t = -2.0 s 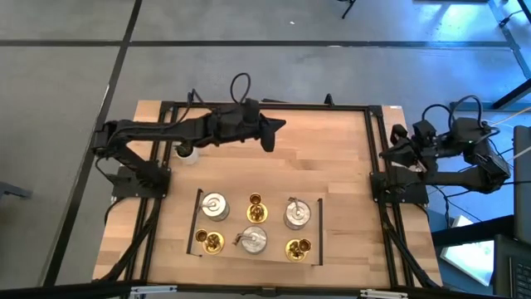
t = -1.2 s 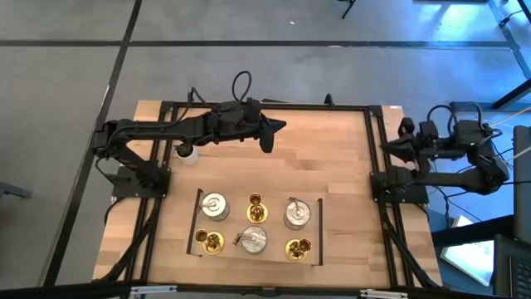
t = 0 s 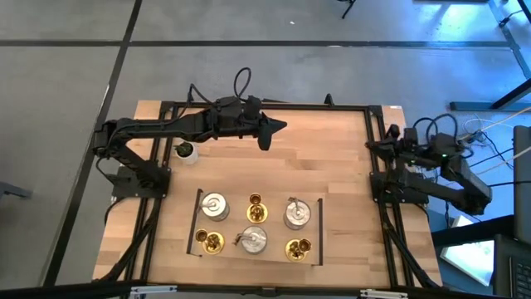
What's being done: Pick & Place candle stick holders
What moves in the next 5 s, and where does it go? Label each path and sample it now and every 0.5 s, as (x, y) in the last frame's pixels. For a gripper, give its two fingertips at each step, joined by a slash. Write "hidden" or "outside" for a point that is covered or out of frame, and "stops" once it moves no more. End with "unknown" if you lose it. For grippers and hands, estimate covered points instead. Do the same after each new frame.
robot's left gripper: (287, 124)/(287, 124) (288, 128)/(288, 128) (288, 129)/(288, 129) (288, 129)/(288, 129) (287, 130)/(287, 130) (287, 131)/(287, 131) (287, 131)/(287, 131) (280, 131)/(280, 131) (278, 124)/(278, 124) stops
robot's right gripper: (366, 145)/(366, 145) (350, 145)/(350, 145) (343, 151)/(343, 151) (342, 159)/(342, 159) (338, 165)/(338, 165) (336, 168)/(336, 168) (336, 169)/(336, 169) stops

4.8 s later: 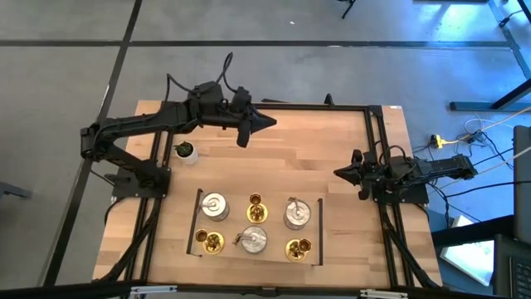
robot's left gripper: (277, 123)/(277, 123) (276, 125)/(276, 125) (275, 120)/(275, 120) (273, 116)/(273, 116) (268, 121)/(268, 121) (266, 121)/(266, 121) (232, 122)/(232, 122) (201, 135)/(201, 135) (200, 144)/(200, 144) (204, 148)/(204, 148) (205, 156)/(205, 156)

